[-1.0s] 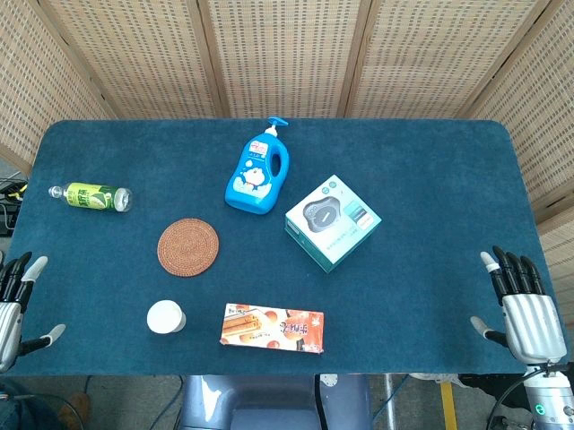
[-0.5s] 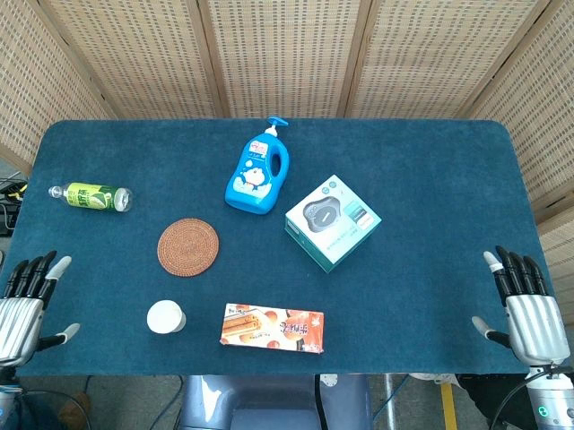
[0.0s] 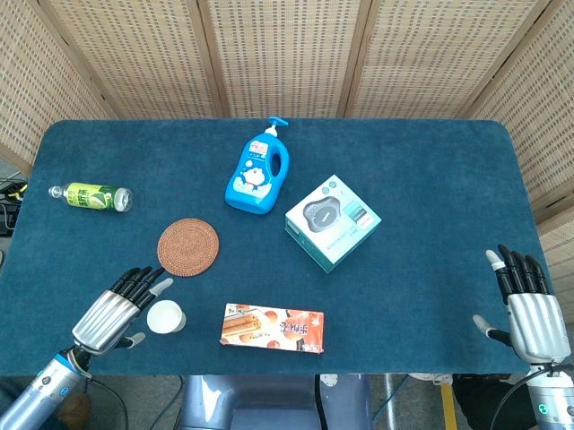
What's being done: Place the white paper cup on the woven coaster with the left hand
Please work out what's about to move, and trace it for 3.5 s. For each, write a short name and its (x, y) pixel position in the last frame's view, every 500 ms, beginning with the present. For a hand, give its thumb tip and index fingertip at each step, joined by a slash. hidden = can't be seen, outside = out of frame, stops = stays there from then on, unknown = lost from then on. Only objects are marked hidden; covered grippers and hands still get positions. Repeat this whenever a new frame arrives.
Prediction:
white paper cup: (166, 317) (166, 317) (165, 318) (158, 288) (159, 248) (171, 237) (176, 238) (178, 238)
left robot hand: (143, 335)/(171, 280) (161, 340)/(196, 292) (168, 337)/(193, 301) (162, 304)/(181, 265) (164, 263)/(178, 223) (177, 253)/(194, 210) (182, 255)/(202, 205) (169, 255)/(187, 197)

